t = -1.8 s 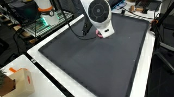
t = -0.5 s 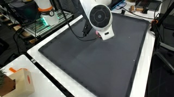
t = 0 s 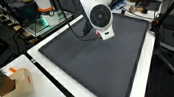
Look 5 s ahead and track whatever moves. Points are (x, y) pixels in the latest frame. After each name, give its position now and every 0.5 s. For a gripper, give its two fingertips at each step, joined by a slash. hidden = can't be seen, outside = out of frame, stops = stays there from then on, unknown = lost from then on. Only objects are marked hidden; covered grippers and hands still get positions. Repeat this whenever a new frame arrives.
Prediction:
blue plastic scoop: hidden hidden hidden (110, 17) (109, 12) (108, 12) (108, 11) (107, 11) (107, 13) (105, 17) (100, 20)
gripper: (102, 30)/(104, 25) (102, 29)/(105, 24) (105, 25)/(107, 19) (107, 16)/(110, 10) (108, 8)/(111, 3) (108, 5)/(110, 1) (107, 4)/(110, 1) (107, 4)/(109, 2) (106, 6)/(109, 4) (105, 8)/(109, 9) (101, 11)/(105, 14)

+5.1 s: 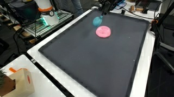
blue plastic scoop: (98, 20) (97, 24) (96, 27) (95, 28) (94, 28) (95, 28) (98, 27) (104, 26) (108, 24) (110, 23) (110, 21)
gripper: (100, 11)/(105, 15) (100, 15)/(104, 19) (99, 18)/(103, 22) (98, 20)/(102, 24) (98, 20)/(101, 24) (99, 20)/(102, 24) (101, 18)/(105, 22) (106, 17)/(110, 19) (110, 19)/(114, 17) (110, 19)/(114, 16) (109, 19)/(112, 14)

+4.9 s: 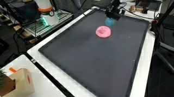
blue plastic scoop: (110, 21) (110, 21) (110, 22) (110, 22) hidden hidden hidden hidden (111, 20) (110, 19) (107, 18)
gripper: (109, 18)/(112, 14) (108, 20)/(111, 15) (107, 21)/(110, 15) (106, 21)/(109, 15) (106, 22)/(108, 16) (106, 22)/(109, 16) (107, 23)/(109, 17) (107, 22)/(110, 17) (108, 20)/(111, 15) (107, 17)/(110, 12) (105, 13)/(109, 10)

